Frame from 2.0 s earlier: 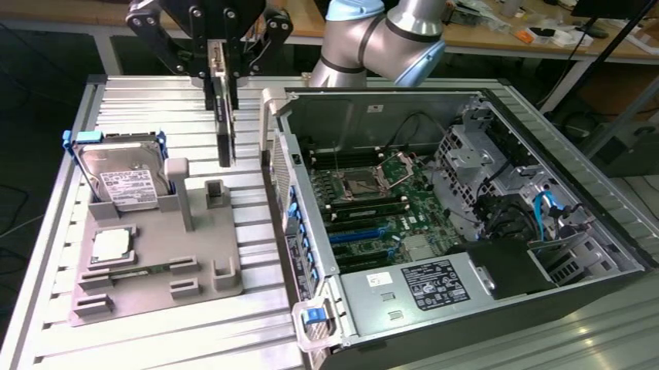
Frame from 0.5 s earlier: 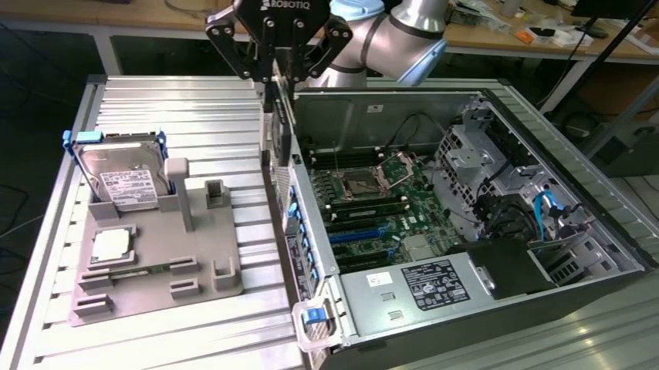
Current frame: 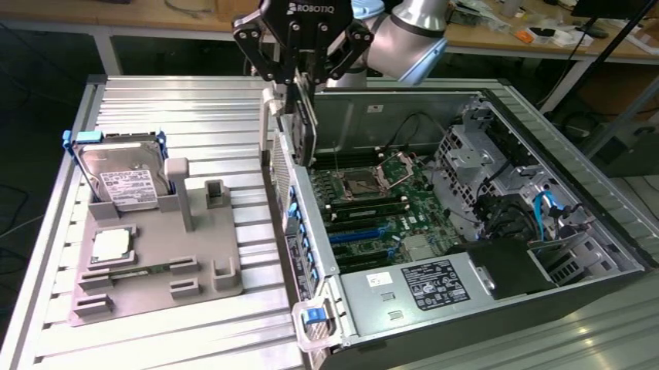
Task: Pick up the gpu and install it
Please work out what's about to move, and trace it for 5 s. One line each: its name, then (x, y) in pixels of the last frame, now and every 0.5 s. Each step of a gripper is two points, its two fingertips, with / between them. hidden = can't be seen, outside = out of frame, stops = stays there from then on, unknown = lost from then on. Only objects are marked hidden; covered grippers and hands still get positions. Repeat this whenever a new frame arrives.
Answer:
graphics card: (303, 115) (315, 116) (330, 117) (344, 117) (357, 117) (368, 118) (381, 119) (393, 119) (400, 120) stops
gripper: (303, 108)/(288, 108) (317, 109)/(303, 109) (330, 109)/(316, 110) (343, 110)/(330, 111) (357, 111)/(344, 112) (369, 112)/(356, 113) (382, 113)/(370, 114) (395, 113)/(382, 114) (406, 114)/(394, 115) stops

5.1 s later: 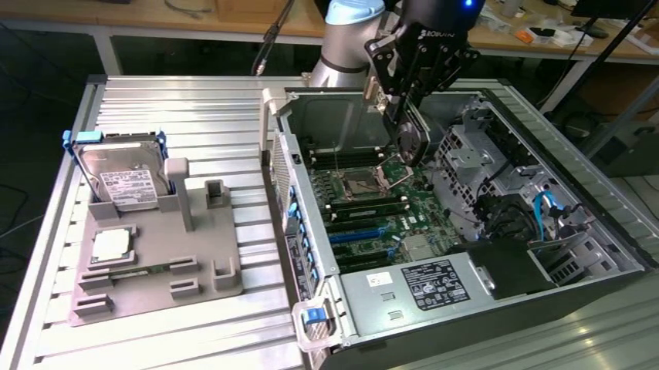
graphics card: (404, 120) (404, 120) (403, 119) (402, 118) (399, 117) (397, 115) (395, 114) (393, 114) (390, 113) (388, 114) (385, 118)

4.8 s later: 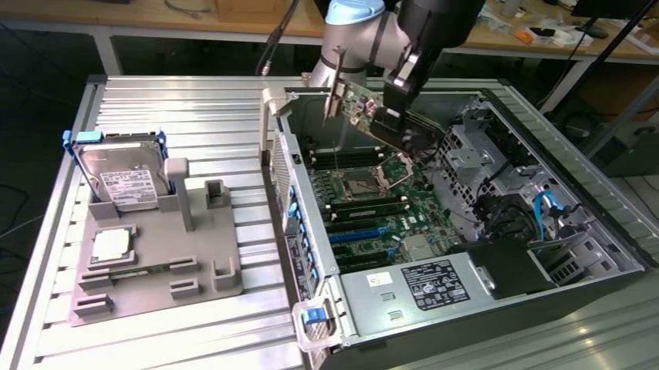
graphics card: (385, 116) (384, 121) (383, 126) (382, 132) (382, 139) (382, 146) (382, 152) (383, 156) (382, 161) stops
gripper: (397, 117)/(392, 124) (395, 122)/(391, 129) (395, 127)/(391, 135) (393, 133)/(391, 141) (393, 139)/(391, 147) (394, 144)/(393, 151) (395, 148)/(394, 156) (395, 152)/(395, 160) (395, 158)/(395, 166) stops

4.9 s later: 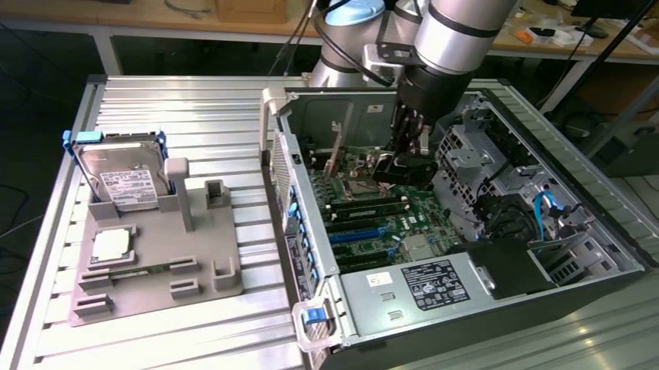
graphics card: (381, 165) (380, 170) (379, 174) (379, 178) (380, 183) (382, 188) (378, 192) (374, 196) (371, 198) stops
gripper: (392, 161)/(394, 170) (390, 165)/(393, 173) (389, 168)/(392, 176) (387, 171)/(391, 180) (389, 177)/(392, 186) (390, 182)/(394, 191) (389, 186)/(393, 194) (380, 190)/(384, 199) (378, 193)/(381, 202) (380, 194)/(383, 203) (380, 198)/(384, 207)

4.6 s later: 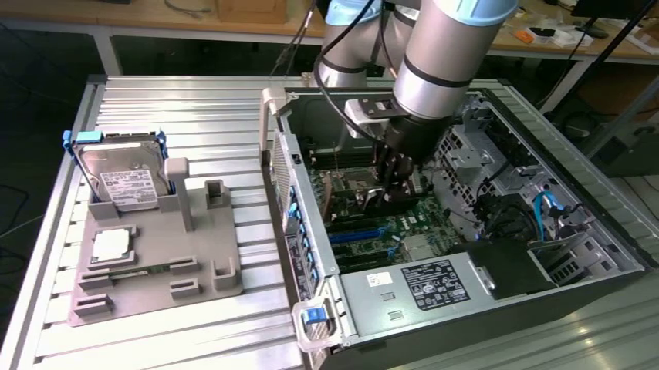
graphics card: (371, 200) (369, 203) (367, 206) (365, 209) (363, 213) (363, 215) (361, 217) stops
gripper: (380, 194)/(383, 203) (380, 199)/(384, 207) (378, 202)/(382, 211) (375, 206)/(379, 215) (372, 208)/(375, 217) (371, 211)/(375, 220) (366, 213)/(369, 222) stops

